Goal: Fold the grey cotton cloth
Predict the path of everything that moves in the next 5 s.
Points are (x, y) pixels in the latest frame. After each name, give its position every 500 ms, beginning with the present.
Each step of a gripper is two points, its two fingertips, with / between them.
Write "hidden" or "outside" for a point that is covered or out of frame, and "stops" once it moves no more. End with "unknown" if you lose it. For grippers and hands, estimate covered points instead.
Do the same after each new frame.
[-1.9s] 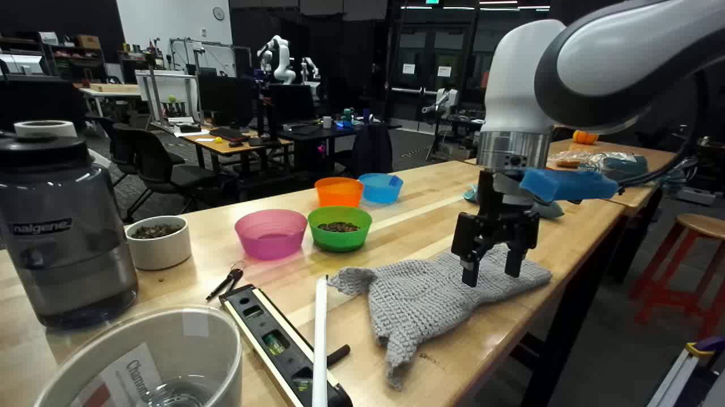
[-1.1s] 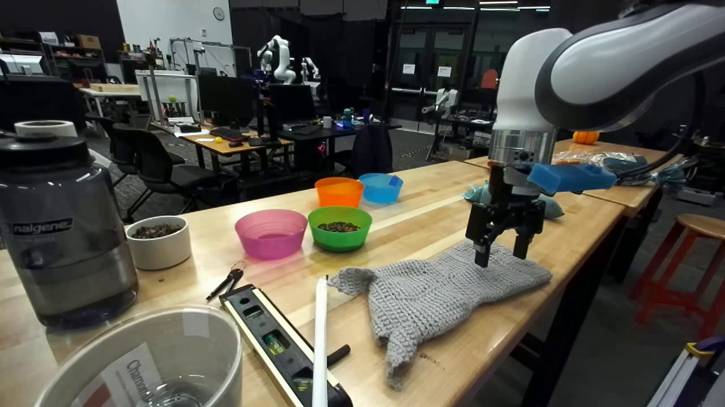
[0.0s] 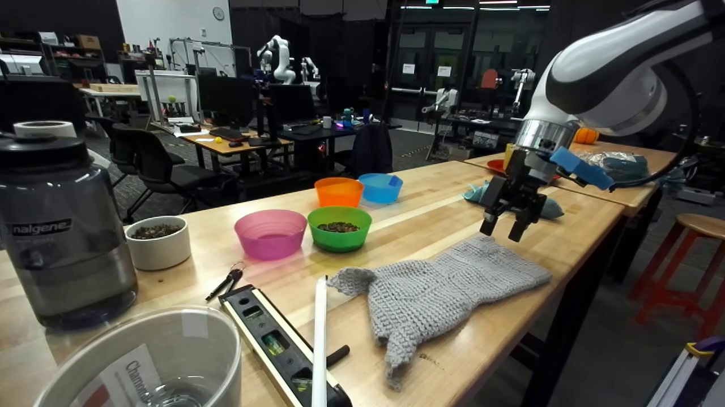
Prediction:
grey knitted cloth: (436, 294) (436, 294) (442, 290) (448, 286) (449, 283) (445, 282) (438, 282) (426, 286) (413, 290) (407, 297) (404, 304)
gripper: (512, 241)/(486, 235) (508, 254)/(485, 251) (498, 257)/(491, 257) (504, 253)/(502, 253) (498, 243)/(496, 242) (481, 238)/(479, 238) (458, 239)/(456, 240) (423, 245)/(420, 245) (393, 256)/(390, 257) (381, 271)/(378, 272) (381, 286)/(370, 290)

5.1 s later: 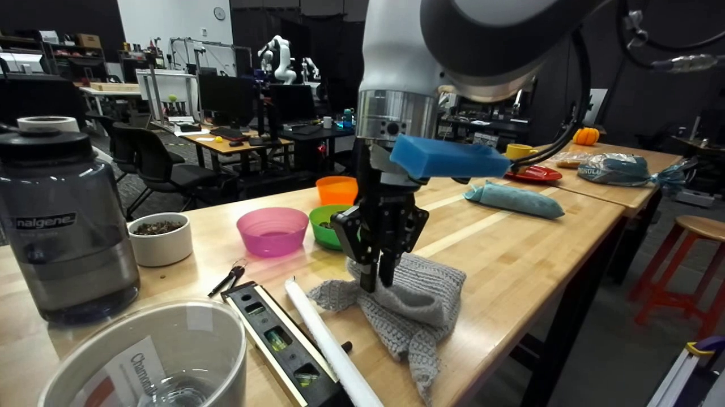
grey knitted cloth: (403, 305) (399, 305) (399, 305) (399, 305) (399, 305) (399, 305) (399, 305) (399, 305) (406, 297) (422, 274) (423, 269)
gripper: (383, 287)/(368, 291) (406, 261)/(367, 268) (441, 244)/(401, 245) (462, 254)/(432, 249) (470, 265)/(445, 259) (468, 271)/(445, 263) (457, 275)/(433, 268) (443, 282)/(432, 279) (443, 276)/(441, 276) (458, 256)/(456, 256) (460, 251)/(458, 251)

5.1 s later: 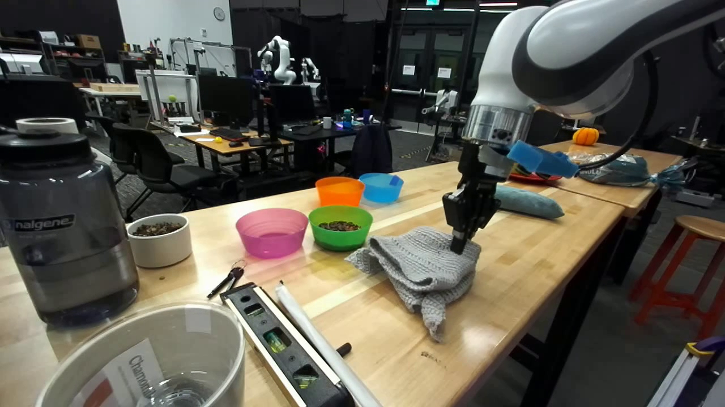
grey knitted cloth: (423, 269) (406, 282) (395, 279) (379, 281) (364, 293) (356, 301) (348, 306) (343, 310) (338, 313) (340, 308) (342, 303)
gripper: (459, 253)/(457, 253) (447, 265)/(444, 266) (435, 248)/(432, 250) (417, 249)/(413, 251) (399, 260)/(395, 262) (377, 271)/(373, 274) (353, 281)/(348, 283) (336, 302)/(332, 305) (320, 312)/(315, 315) (323, 301)/(293, 317) (329, 285)/(266, 310)

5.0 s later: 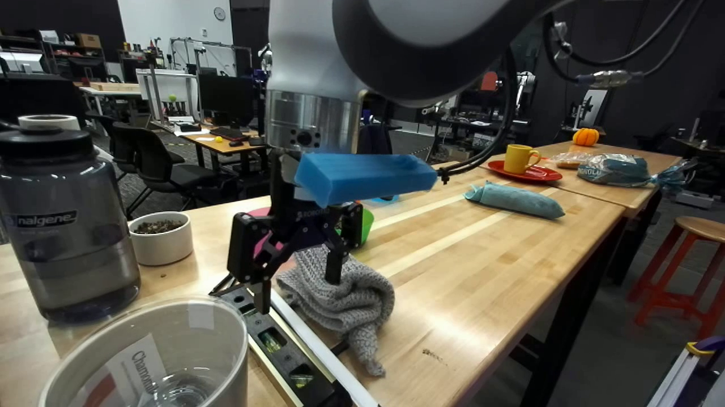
gripper: (329, 285)/(266, 310) (325, 274)/(275, 292) (315, 265)/(304, 269) (328, 266)/(327, 266) (325, 276)/(324, 277) (323, 289)/(323, 289) (323, 286)/(323, 286) (337, 272)/(337, 272) (375, 240)/(361, 245) (430, 209)/(399, 218) (474, 192)/(443, 198)

